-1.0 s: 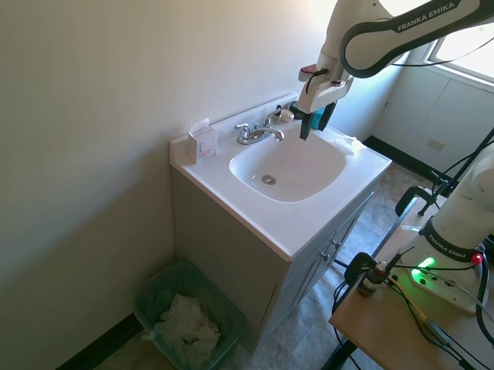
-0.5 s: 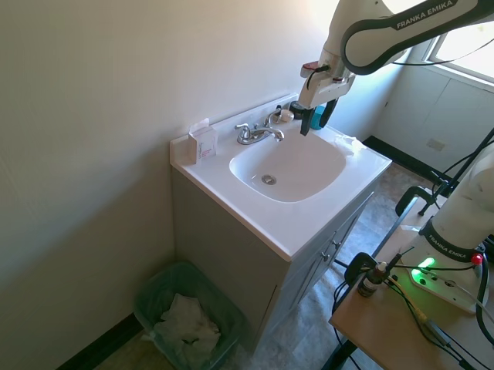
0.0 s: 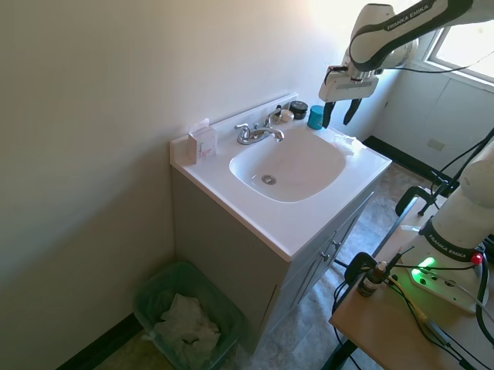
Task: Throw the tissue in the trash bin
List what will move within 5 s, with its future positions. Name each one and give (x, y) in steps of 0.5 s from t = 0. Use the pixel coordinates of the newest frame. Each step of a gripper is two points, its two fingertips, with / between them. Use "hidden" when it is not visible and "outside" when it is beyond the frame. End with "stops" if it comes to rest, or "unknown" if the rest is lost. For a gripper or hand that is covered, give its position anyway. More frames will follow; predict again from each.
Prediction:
white crumpled tissue: (348, 143) (348, 143) (347, 145) (344, 144) (340, 144) (336, 140) (324, 128) (276, 120) (226, 157) (197, 210) (192, 242)
robot gripper: (325, 128)/(345, 125) (332, 140)/(352, 138) (333, 146)/(354, 143) (333, 147)/(348, 144) (332, 148)/(340, 145) (332, 145)/(334, 144) (324, 124)/(326, 123) (277, 116)/(280, 114) (224, 155)/(227, 152) (192, 210)/(195, 207) (187, 243)/(190, 240)

